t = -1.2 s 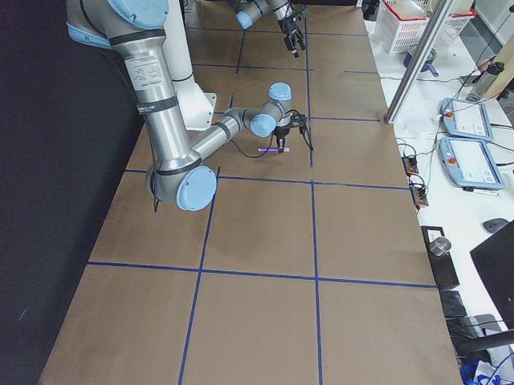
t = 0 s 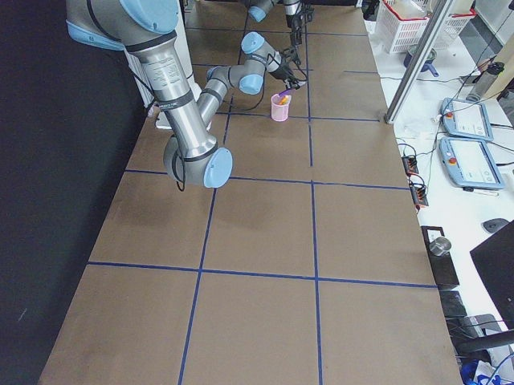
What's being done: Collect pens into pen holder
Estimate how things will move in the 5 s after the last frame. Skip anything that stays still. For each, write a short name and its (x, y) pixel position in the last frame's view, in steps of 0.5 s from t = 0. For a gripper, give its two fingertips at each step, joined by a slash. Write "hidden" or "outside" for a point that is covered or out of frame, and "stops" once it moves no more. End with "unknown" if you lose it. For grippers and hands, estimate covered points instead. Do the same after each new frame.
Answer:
purple pen: (290, 89) (288, 90) (286, 91) (284, 94) (282, 101) (281, 106) stops
robot's left gripper: (300, 45)/(297, 53) (303, 39)/(301, 47) (303, 41)/(302, 49) (303, 42)/(302, 50) (303, 42)/(302, 50) (303, 41)/(302, 49) (305, 32)/(304, 39) (305, 14)/(303, 22) (303, 2)/(301, 9) outside/(297, 4) outside/(293, 3)
robot's right gripper: (298, 85)/(299, 88) (290, 81)/(291, 84) (288, 85)/(289, 87) (289, 88)/(290, 90) (286, 88)/(288, 92) (283, 77)/(289, 88) (288, 79)/(295, 91) (301, 125)/(309, 140) (298, 199)/(306, 220) (297, 225)/(302, 250) (285, 227)/(286, 255)

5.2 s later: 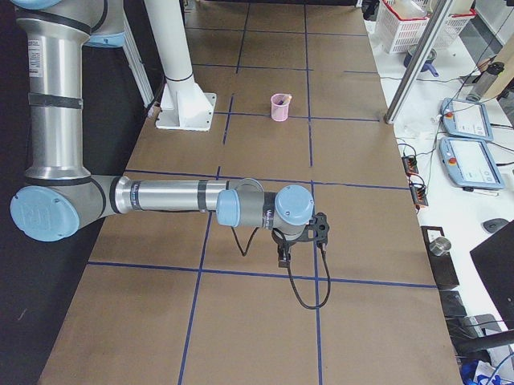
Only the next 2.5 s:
robot's right gripper: (282, 231)/(282, 260) (278, 238)/(278, 267) (278, 244)/(277, 273) (278, 253)/(278, 282) stops

